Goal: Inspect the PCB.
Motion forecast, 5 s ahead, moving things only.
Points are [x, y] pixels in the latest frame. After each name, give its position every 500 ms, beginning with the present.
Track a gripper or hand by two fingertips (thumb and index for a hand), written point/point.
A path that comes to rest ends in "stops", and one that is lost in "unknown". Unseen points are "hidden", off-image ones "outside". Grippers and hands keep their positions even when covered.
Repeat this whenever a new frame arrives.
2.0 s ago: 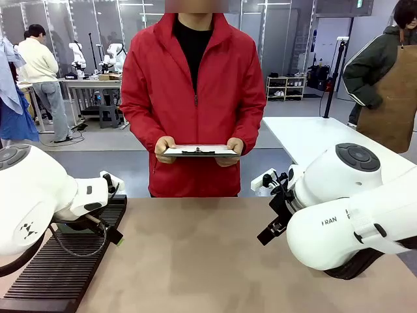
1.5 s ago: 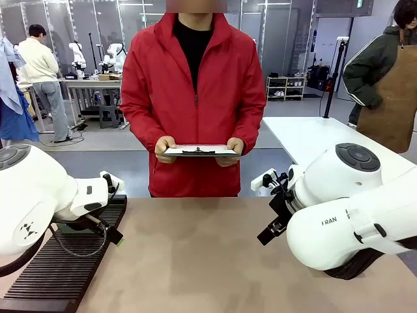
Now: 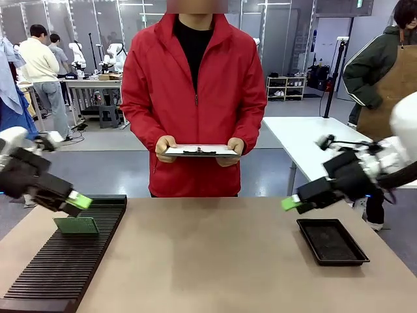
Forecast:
robot's left gripper: [85, 205]/[79, 213] [11, 200]/[22, 218] outside outside outside outside outside [38, 217]/[37, 196] [41, 217]/[40, 196] [39, 225]/[45, 199] [41, 225]/[53, 199]
robot's right gripper: [300, 213]/[287, 206] [359, 229]/[356, 206] [409, 242]/outside outside stops

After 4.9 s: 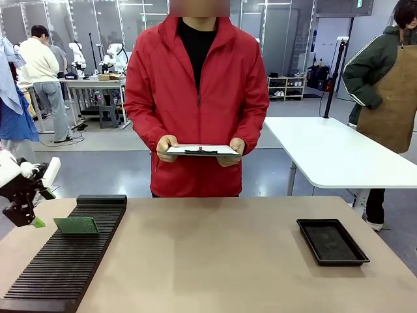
green circuit board: [76, 226] [76, 226] [76, 226] [76, 226] [76, 226] [76, 223] [71, 209] [69, 198] [78, 197] [80, 198] [89, 189]
robot's left gripper: [41, 225]/[52, 199] [47, 228]/[59, 203] [54, 235]/[66, 211] [63, 227]/[64, 226] [63, 227]/[65, 224] [63, 228]/[63, 227] [57, 213]/[58, 212] [55, 208]/[56, 207] [73, 213]/[74, 212] [72, 212]/[72, 211] [80, 208]/[81, 208]

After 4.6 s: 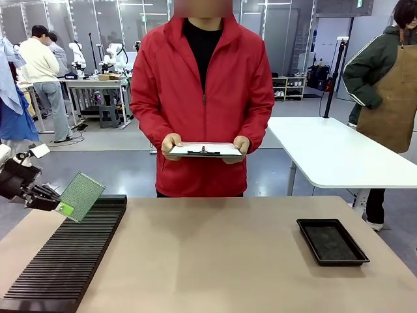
green circuit board: [80, 198] [91, 187] [114, 172] [126, 166] stops
hand on the left: [179, 145]/[178, 156] [179, 145]/[178, 156] [177, 145]/[176, 156] [176, 144]/[175, 156] [177, 144]/[175, 156] [179, 144]/[177, 156] [179, 143]/[177, 154] [159, 143]/[168, 151] [139, 146]/[153, 156] [134, 151]/[145, 162] [131, 157]/[141, 165]
robot's left gripper: [72, 212]/[72, 211] [86, 203]/[87, 203] [120, 177]/[120, 177] [127, 176]/[127, 177] stops

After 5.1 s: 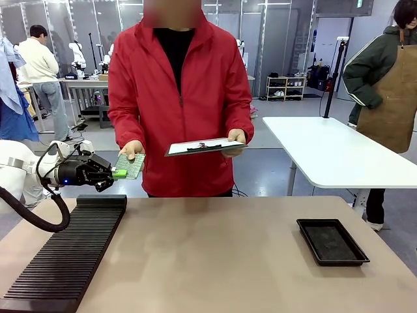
green circuit board: [128, 166] [128, 166] [128, 166] [131, 162] [134, 158] [135, 158] [137, 156] [152, 128] [199, 87] [206, 89] [203, 93]
hand on the left: [131, 158]/[141, 166] [131, 158]/[141, 166] [130, 157]/[140, 165] [134, 153]/[143, 162] [137, 151]/[146, 160] [138, 149]/[147, 159] [140, 148]/[148, 157] [155, 121]/[156, 132] [189, 85]/[194, 93] [190, 83]/[192, 90] [187, 89]/[193, 95]
robot's left gripper: [128, 175]/[128, 176] [128, 175]/[128, 176] [127, 171]/[128, 179] [122, 165]/[126, 185] [120, 164]/[125, 185] [120, 164]/[125, 186] [120, 164]/[125, 186] [120, 164]/[125, 186] [112, 163]/[117, 185] [51, 181]/[60, 207] outside

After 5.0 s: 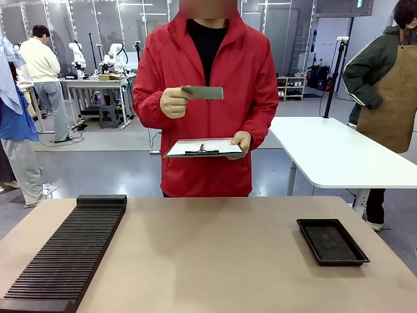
green circuit board: [203, 93] [207, 86] [205, 86] [203, 85] [209, 87] [218, 91] [231, 103] [236, 122] [234, 135] [236, 136] [244, 138]
clipboard with white paper: [204, 147] [205, 147] [203, 147] [203, 147] [207, 146] [212, 146] [219, 149] [225, 151] [222, 150] [219, 149] [226, 148]
hand on the left: [187, 89]/[193, 95] [192, 83]/[197, 88] [192, 83]/[197, 89] [192, 82]/[196, 87] [195, 84]/[199, 89] [202, 89]/[207, 93] [216, 102]/[218, 109] [233, 117]/[238, 120] [232, 128]/[241, 127] [234, 130]/[242, 130] [242, 133]/[248, 133]
hand on the right: [233, 143]/[228, 156] [234, 143]/[229, 157] [232, 143]/[227, 156] [232, 143]/[227, 156] [236, 142]/[231, 156] [241, 142]/[235, 156] [246, 145]/[239, 158] [252, 146]/[243, 159] [248, 146]/[238, 158] [246, 145]/[237, 157] [252, 145]/[242, 157]
robot's right gripper: outside outside outside outside outside outside outside outside outside outside [399, 236]/[410, 200]

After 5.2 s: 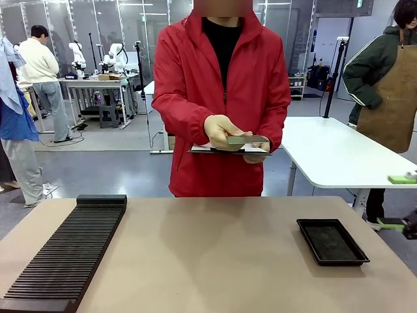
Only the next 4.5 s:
robot's right gripper: [381, 222]/[390, 183] [346, 194]/[349, 152] [307, 170]/[307, 127] [275, 172]/[274, 129] [262, 167]/[261, 128] [251, 156]/[251, 138] [249, 149]/[249, 148] stops

